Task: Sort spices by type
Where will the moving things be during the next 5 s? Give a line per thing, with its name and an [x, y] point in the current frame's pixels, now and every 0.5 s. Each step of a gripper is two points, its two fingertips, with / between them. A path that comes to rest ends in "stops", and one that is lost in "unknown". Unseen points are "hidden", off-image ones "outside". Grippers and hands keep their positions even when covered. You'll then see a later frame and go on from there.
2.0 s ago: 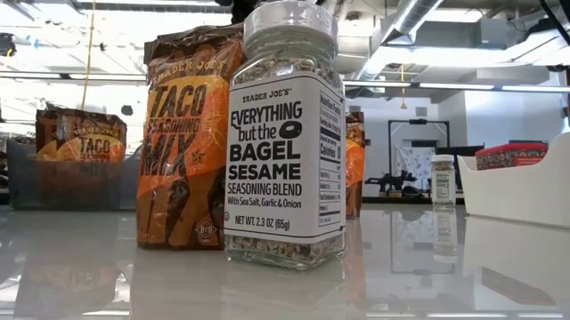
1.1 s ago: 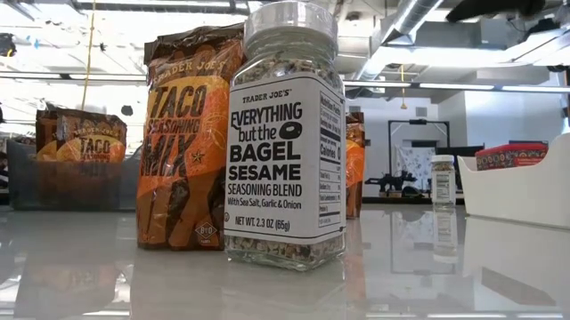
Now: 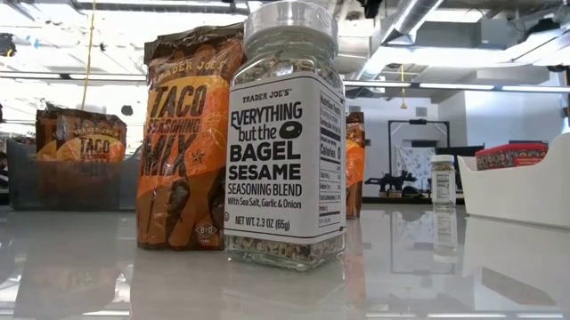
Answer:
robot's right gripper: outside outside outside outside outside outside/[288, 6] outside/[291, 8] outside/[295, 16] stops

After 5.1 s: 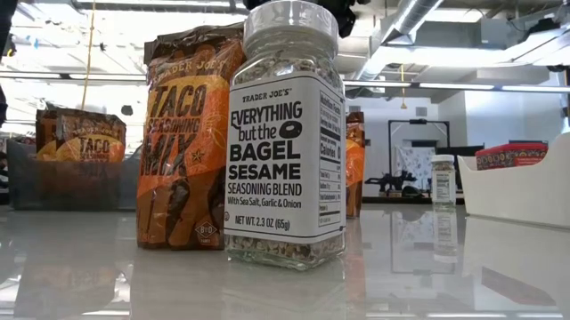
robot's left gripper: outside [290, 2]/outside outside outside outside outside outside outside outside outside outside
robot's right gripper: outside/[296, 21] outside/[298, 27] [317, 23]/[318, 54] [314, 13]/[322, 52] outside/[319, 21] outside/[320, 9] outside/[321, 6] outside/[319, 11] stops

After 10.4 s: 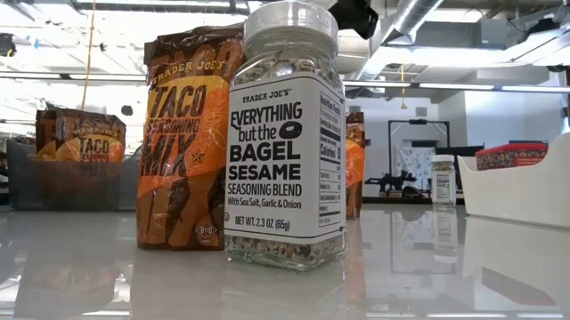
robot's left gripper: outside [60, 0]/outside outside [34, 26]/outside [7, 64]/outside outside outside outside outside outside outside
robot's right gripper: outside/[315, 30] outside/[289, 32] outside/[222, 5] [306, 36]/[327, 56] [373, 29]/[384, 42] [412, 48]/[423, 66] [418, 66]/[425, 81] [404, 64]/[413, 79] [390, 55]/[401, 73] stops

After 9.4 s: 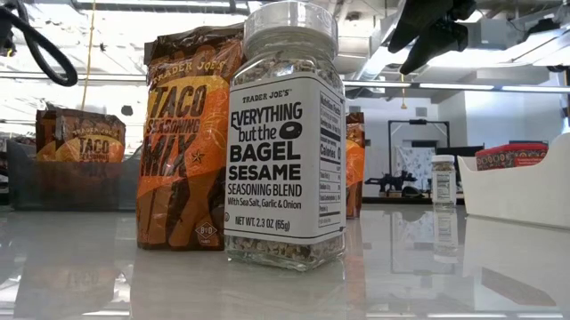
robot's left gripper: outside outside outside outside outside outside outside outside/[12, 130] [1, 82]/outside outside outside
robot's right gripper: [389, 54]/[401, 73] [389, 54]/[401, 73] [391, 55]/[402, 73] [391, 55]/[402, 73] [390, 55]/[401, 73] [390, 55]/[401, 73] [390, 55]/[401, 73] [391, 53]/[401, 72] [358, 42]/[372, 66] [248, 11]/[263, 41] [140, 10]/[172, 43]

